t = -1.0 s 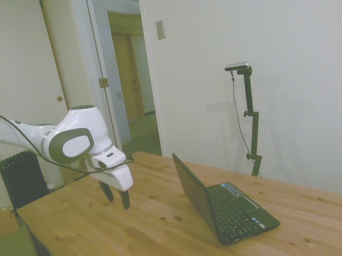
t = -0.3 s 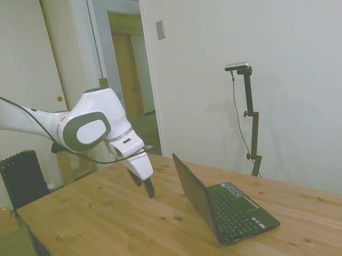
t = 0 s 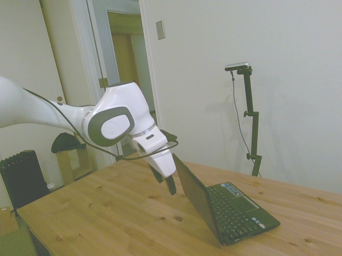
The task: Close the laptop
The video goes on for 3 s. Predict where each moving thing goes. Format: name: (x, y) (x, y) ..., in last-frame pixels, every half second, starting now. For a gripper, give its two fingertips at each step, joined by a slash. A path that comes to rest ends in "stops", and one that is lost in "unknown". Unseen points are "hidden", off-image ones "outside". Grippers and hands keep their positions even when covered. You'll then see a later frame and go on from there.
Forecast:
black laptop: (221, 207) (221, 207) (221, 207) (222, 207) (224, 206) (228, 205) (232, 211)
gripper: (173, 191)/(161, 180) (183, 189)/(172, 178) (183, 185)/(174, 176) (187, 182)/(183, 178) (203, 184)/(203, 184) (233, 195)/(233, 195) (241, 208)/(241, 208)

